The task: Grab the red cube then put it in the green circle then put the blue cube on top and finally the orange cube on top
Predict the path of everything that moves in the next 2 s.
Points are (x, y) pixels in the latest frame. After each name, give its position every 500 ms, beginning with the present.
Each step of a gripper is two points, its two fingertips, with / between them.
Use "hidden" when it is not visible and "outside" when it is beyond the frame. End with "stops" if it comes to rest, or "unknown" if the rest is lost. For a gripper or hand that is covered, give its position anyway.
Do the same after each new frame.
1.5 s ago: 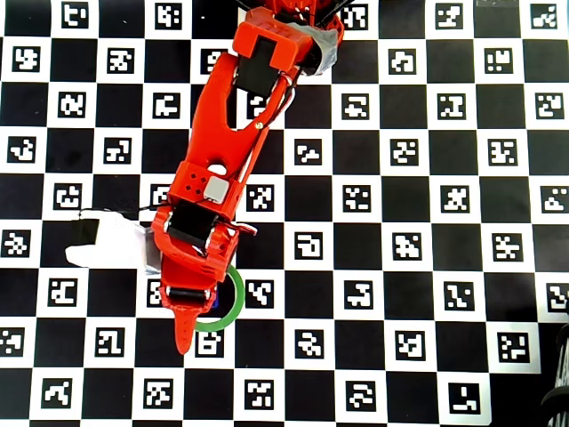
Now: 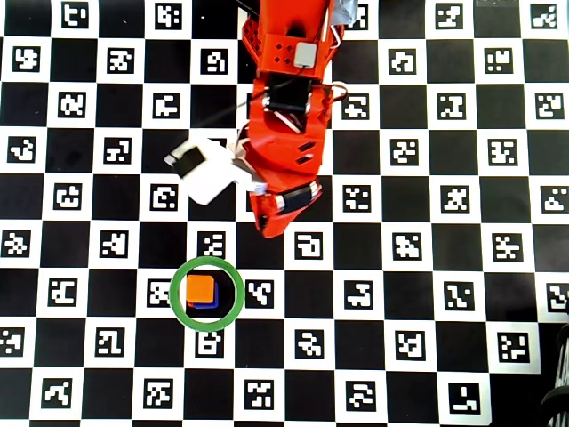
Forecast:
red robot gripper: (269, 238)/(262, 229) (297, 211)/(289, 210) (296, 187)/(288, 188) (295, 168)/(288, 169) (296, 158)/(288, 159)

